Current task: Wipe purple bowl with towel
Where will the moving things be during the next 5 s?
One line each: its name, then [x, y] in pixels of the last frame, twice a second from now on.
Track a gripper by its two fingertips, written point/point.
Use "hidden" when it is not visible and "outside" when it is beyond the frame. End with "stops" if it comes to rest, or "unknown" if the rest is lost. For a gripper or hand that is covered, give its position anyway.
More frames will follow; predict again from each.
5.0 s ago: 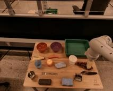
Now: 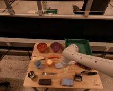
robot's right gripper: [64, 73]/[59, 61] [64, 73]/[60, 61] [64, 73]/[60, 62] [65, 73]/[61, 62] [65, 74]/[61, 63] [66, 74]/[62, 63] [66, 74]/[62, 63] [66, 74]/[63, 64] [66, 73]/[63, 63] [66, 72]/[63, 62] [65, 71]/[62, 61]

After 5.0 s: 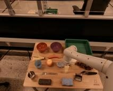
robot's right gripper: [65, 71]/[62, 61] [64, 70]/[61, 60] [65, 70]/[62, 61] [65, 69]/[63, 63] [65, 66]/[65, 65] [65, 65]/[65, 65] [65, 65]/[65, 64] [65, 64]/[65, 64] [65, 65]/[65, 64] [65, 67]/[64, 62] [65, 64]/[64, 63]

